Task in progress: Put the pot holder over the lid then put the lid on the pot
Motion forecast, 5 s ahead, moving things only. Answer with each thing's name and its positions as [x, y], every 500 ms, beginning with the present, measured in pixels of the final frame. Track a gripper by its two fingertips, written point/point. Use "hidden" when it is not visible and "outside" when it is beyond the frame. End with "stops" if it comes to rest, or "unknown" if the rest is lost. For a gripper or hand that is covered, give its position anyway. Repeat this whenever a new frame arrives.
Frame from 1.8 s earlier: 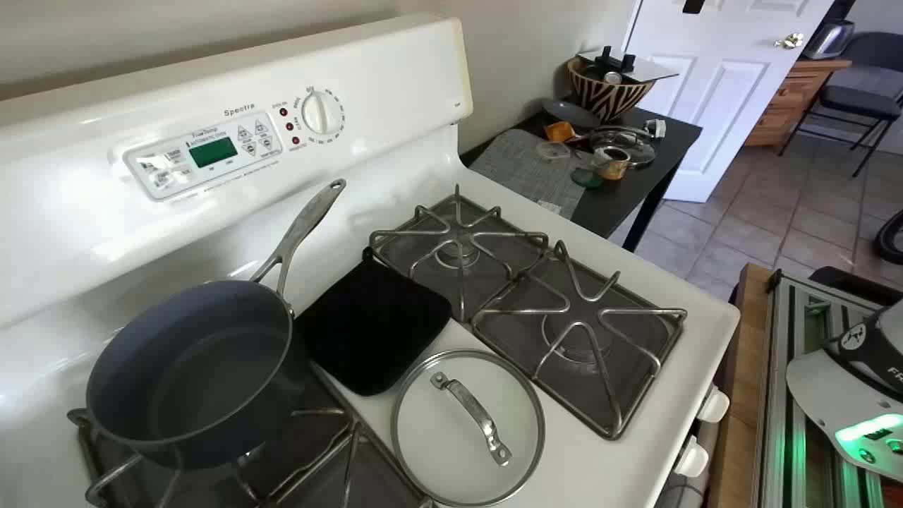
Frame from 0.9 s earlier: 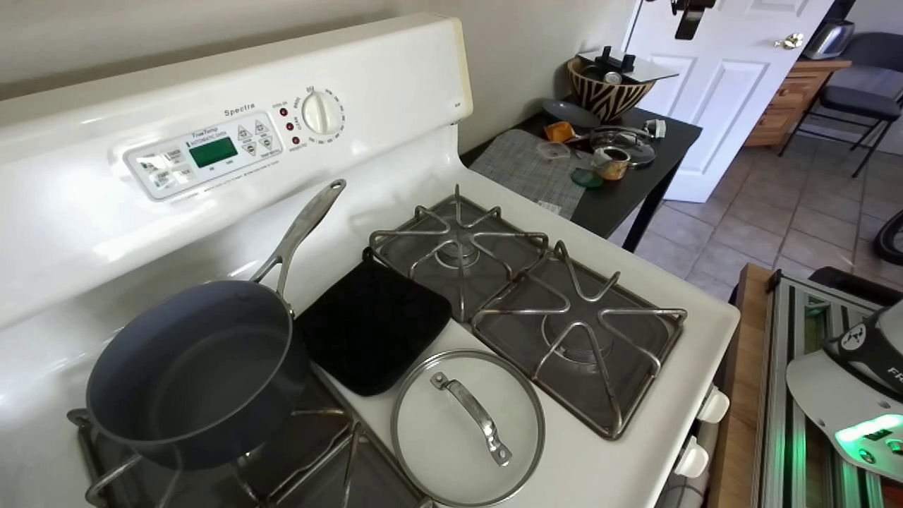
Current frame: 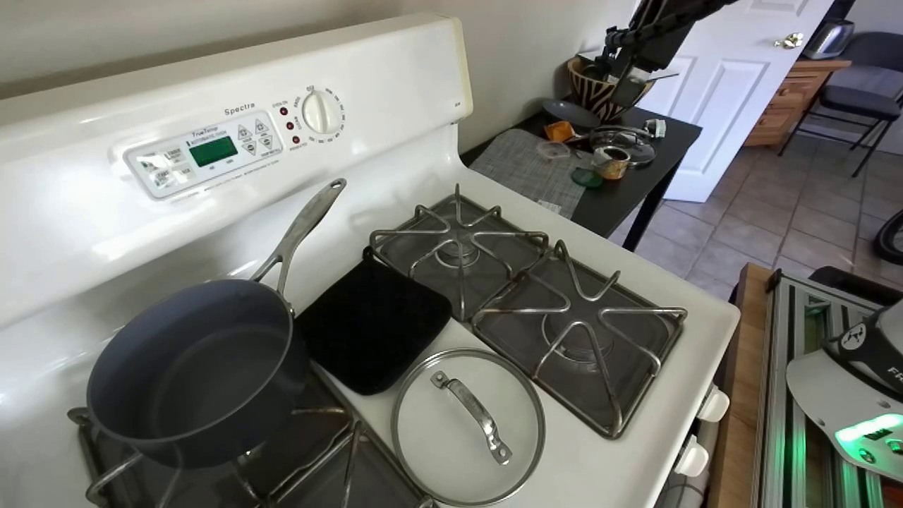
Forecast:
gripper: [616, 77]/[617, 105] [611, 62]/[605, 89] [563, 120]/[557, 151] [496, 204]/[489, 250] [478, 225]/[470, 274] [464, 242]/[454, 293] [427, 273]/[415, 326] [404, 286]/[387, 337] [391, 298]/[368, 348] [379, 305]/[357, 344] [365, 316]/[359, 327]

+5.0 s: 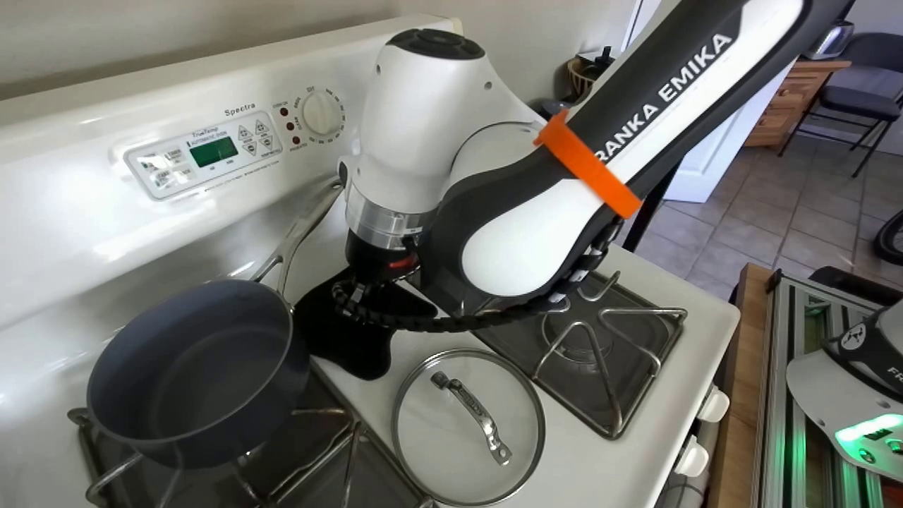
black pot holder: [357, 316] [361, 320] [374, 340] [419, 372] [464, 404] [472, 423] stops
gripper: [365, 316]/[359, 327] [367, 317]/[365, 322] [386, 332]/[383, 336] [433, 364]/[431, 369] [478, 382]/[477, 388] [491, 394]/[486, 425] [496, 371]/[486, 440] [488, 360]/[475, 425] [486, 359]/[473, 424] [488, 361]/[475, 428] [492, 366]/[475, 438]

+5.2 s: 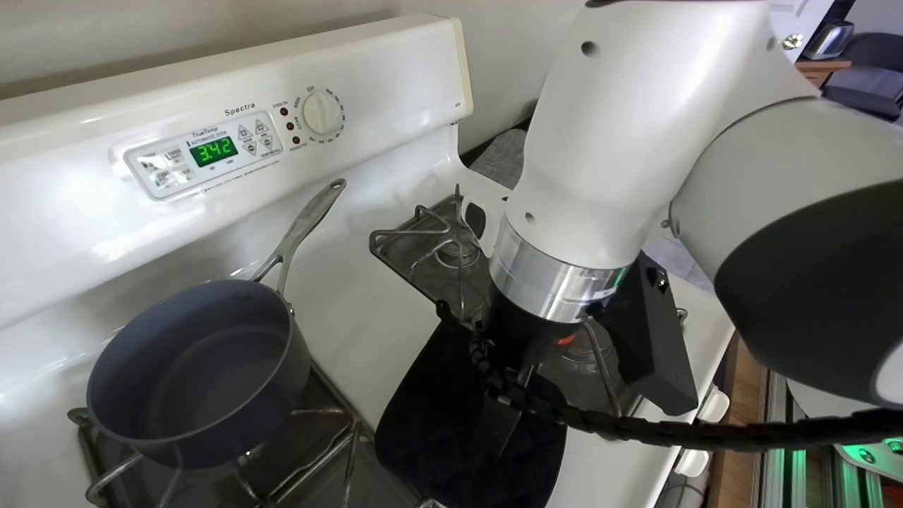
black pot holder: [471, 426] [469, 427] [460, 426] [455, 419] [451, 413] [451, 413] [441, 408] [424, 388] [380, 383] [337, 376] [320, 364]
glass lid with metal handle: hidden hidden hidden [451, 422] [447, 415] [447, 415] [435, 411] [417, 389] [365, 390] [318, 384] [302, 370]
gripper: [501, 365]/[482, 438] [504, 387]/[478, 463] [478, 393]/[445, 453] [456, 399]/[445, 416] [449, 398]/[442, 408] [449, 398]/[443, 408] [440, 393]/[433, 403] [425, 370]/[417, 380] [381, 366]/[372, 378] [344, 362]/[332, 374] [325, 345]/[313, 356]

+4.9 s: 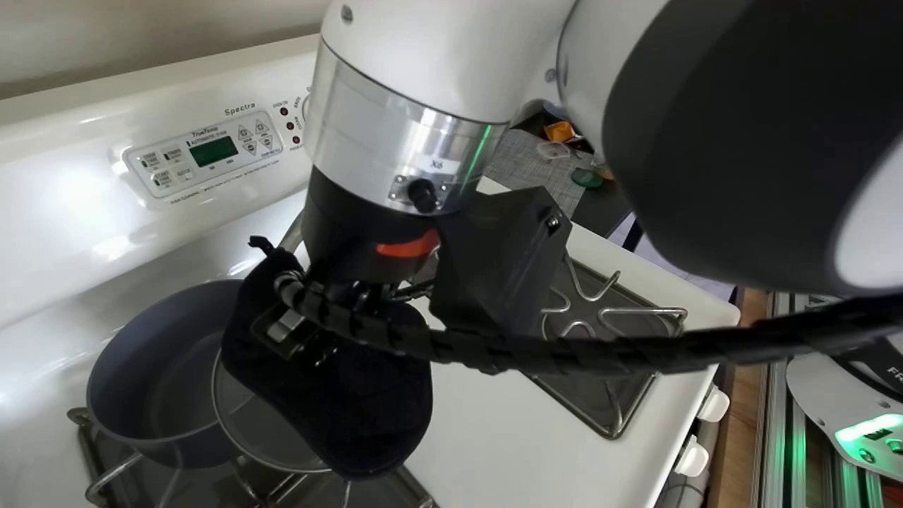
black pot holder: [327, 368] [270, 338] [216, 345] [174, 349] [171, 345] [176, 339] [182, 335] [182, 336] stops
glass lid with metal handle: [310, 374] [245, 342] [192, 350] [142, 355] [143, 352] [155, 347] [165, 343] [165, 343] [164, 345] [169, 346] [173, 347]
gripper: [334, 351]/[322, 363] [273, 314]/[258, 324] [230, 319]/[213, 330] [174, 330]/[154, 340] [172, 320]/[153, 330] [174, 319]/[156, 328] [178, 321]/[160, 330] [178, 322]/[160, 330] [177, 325]/[159, 334] [178, 325]/[160, 334] [185, 325]/[167, 334]

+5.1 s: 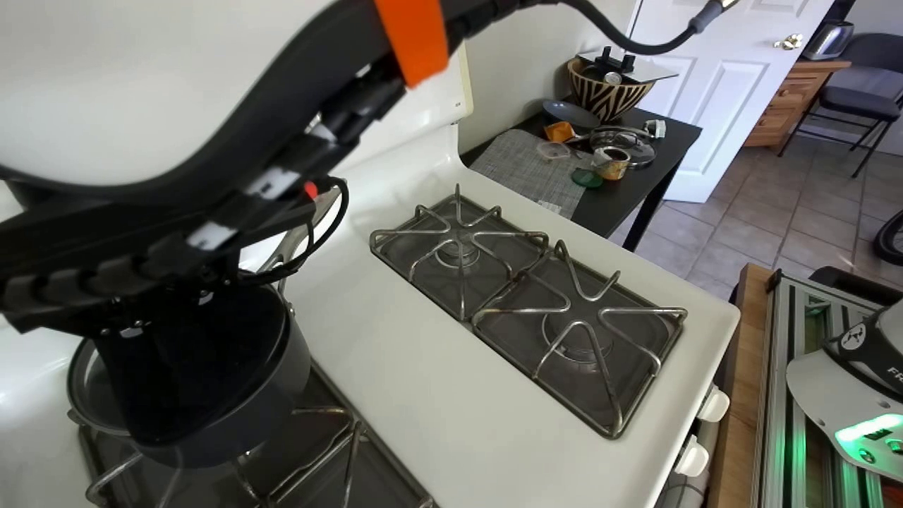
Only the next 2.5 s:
glass lid with metal handle: [174, 347] [177, 351] [186, 357] stops
gripper: [185, 325]/[167, 334] [187, 328]/[169, 337] [199, 334]/[181, 343] [226, 317]/[150, 356] [230, 296]/[115, 350] [200, 244]/[62, 298]

